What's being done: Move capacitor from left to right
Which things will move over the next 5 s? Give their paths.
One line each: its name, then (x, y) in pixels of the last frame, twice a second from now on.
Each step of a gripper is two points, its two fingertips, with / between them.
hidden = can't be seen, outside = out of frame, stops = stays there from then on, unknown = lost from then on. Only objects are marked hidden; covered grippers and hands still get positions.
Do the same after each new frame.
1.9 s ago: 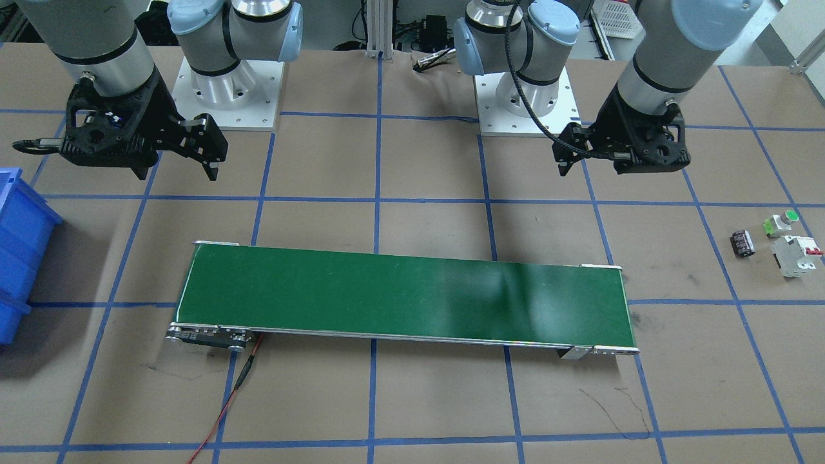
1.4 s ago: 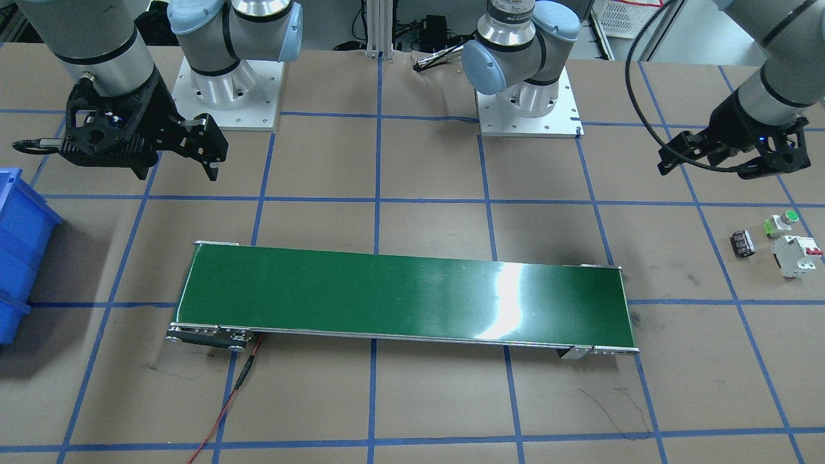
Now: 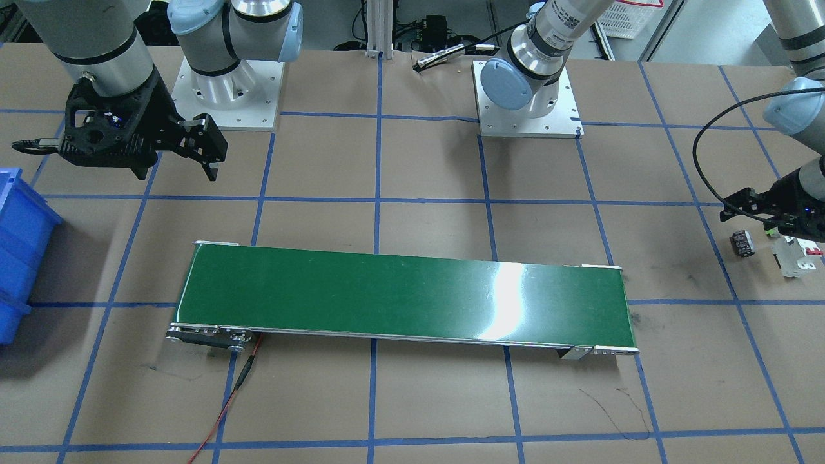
black cylindrical capacitor: (742, 244) (742, 244) (742, 244) (742, 244) (723, 249) (696, 257) (669, 266) (646, 283) (622, 299) (599, 304) (577, 303)
robot's left gripper: (762, 227)/(721, 219) (755, 238)/(716, 228) (756, 239)/(718, 231) (746, 241)/(723, 237) (746, 239)/(732, 236) (743, 234)/(726, 232) (660, 264)/(642, 262) (625, 289)/(608, 286) (619, 300)/(603, 297) (625, 296)/(595, 294) (636, 255)/(590, 256)

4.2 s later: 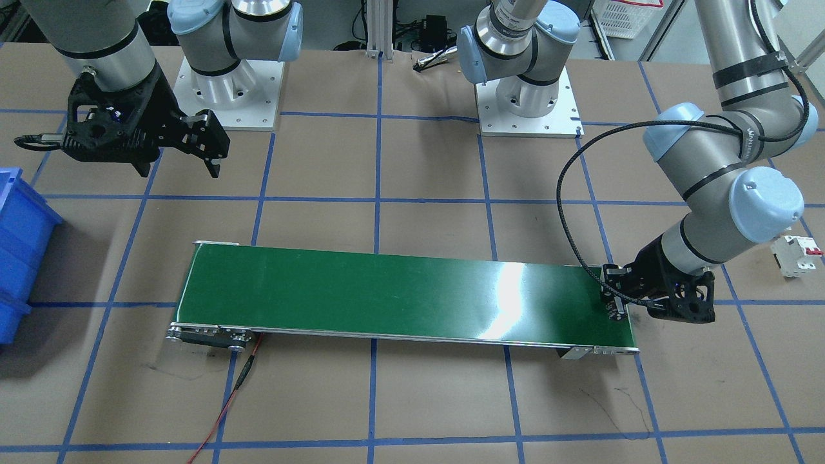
black cylindrical capacitor: (615, 304) (592, 303) (569, 303) (545, 301) (520, 300) (496, 299) (472, 297) (446, 296) (420, 294) (396, 293) (373, 292)
robot's left gripper: (618, 299)/(602, 298) (630, 290)/(593, 288) (637, 229)/(590, 231) (638, 168)/(589, 170) (634, 149)/(582, 151) (660, 140)/(604, 146) stops
robot's right gripper: (215, 174)/(151, 173) (215, 174)/(151, 173) (214, 174)/(150, 173) (219, 204)/(156, 203) (231, 265)/(174, 265) (253, 280)/(200, 281) (261, 283)/(210, 285) (274, 283)/(223, 284) (288, 281)/(238, 282) stops

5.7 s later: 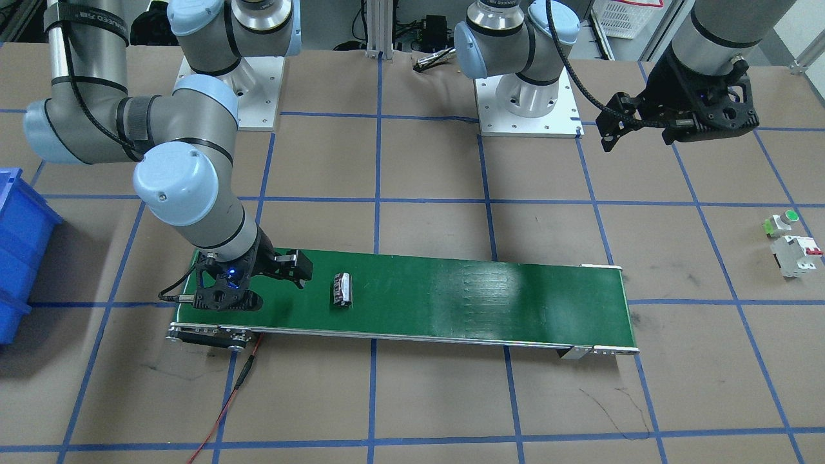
black cylindrical capacitor: (342, 290) (319, 289) (299, 288) (281, 287) (262, 286) (126, 293) hidden hidden hidden hidden hidden
robot's left gripper: (662, 141)/(607, 148) (662, 141)/(607, 148) (661, 142)/(606, 149) (649, 143)/(596, 152) (629, 141)/(574, 148) (613, 142)/(557, 146) (612, 143)/(556, 147) (615, 142)/(559, 147) (615, 142)/(558, 146) (616, 138)/(559, 142) (613, 147)/(557, 151)
robot's right gripper: (299, 282)/(250, 281) (303, 282)/(254, 281) (301, 284)/(252, 283) (291, 287)/(245, 285) (270, 282)/(252, 282) (162, 291)/(140, 292) outside outside outside outside (67, 183)/outside

